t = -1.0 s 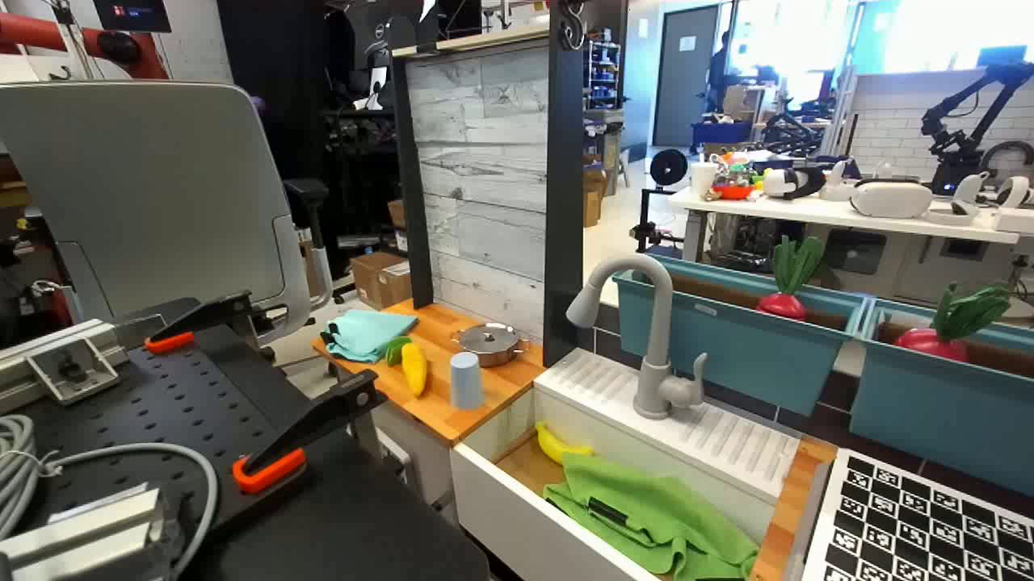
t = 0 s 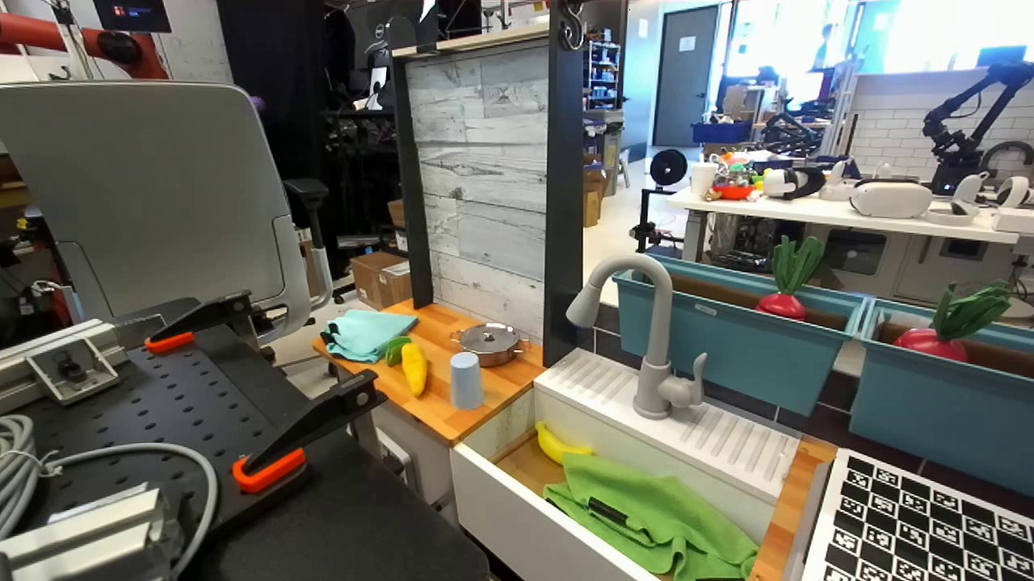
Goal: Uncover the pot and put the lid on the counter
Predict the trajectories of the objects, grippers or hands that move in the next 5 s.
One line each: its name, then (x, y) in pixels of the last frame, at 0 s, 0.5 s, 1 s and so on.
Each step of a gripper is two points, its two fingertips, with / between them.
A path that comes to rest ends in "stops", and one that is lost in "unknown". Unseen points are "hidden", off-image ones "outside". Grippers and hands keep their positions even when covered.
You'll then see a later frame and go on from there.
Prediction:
small steel pot lid: (488, 337) (488, 337) (488, 337) (488, 337) (488, 337) (488, 337) (488, 337) (489, 337) (485, 337) (473, 331) (452, 317)
gripper: outside (371, 56)/(345, 51) (432, 172)/(405, 157) (465, 253)/(442, 233) (476, 314)/(453, 292) (487, 334)/(466, 311) (494, 342)/(474, 319) (494, 344)/(484, 332) (490, 339)/(486, 334) (478, 330)/(473, 325) (457, 292)/(452, 289)

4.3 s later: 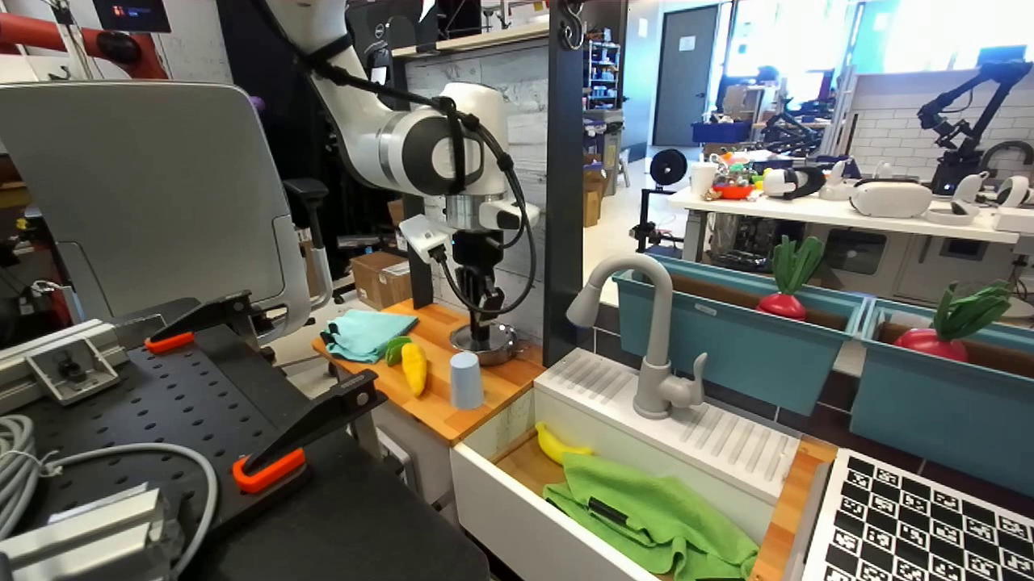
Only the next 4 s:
small steel pot lid: (480, 336) (459, 322) (439, 308) (428, 304) (433, 319) (433, 331) stops
gripper: (482, 338)/(478, 333) (466, 302)/(461, 298) (436, 290)/(430, 287) (432, 304)/(426, 301) (437, 316)/(431, 314) (437, 331)/(430, 329) (441, 335)/(426, 330) (448, 331)/(418, 323) (449, 302)/(417, 296)

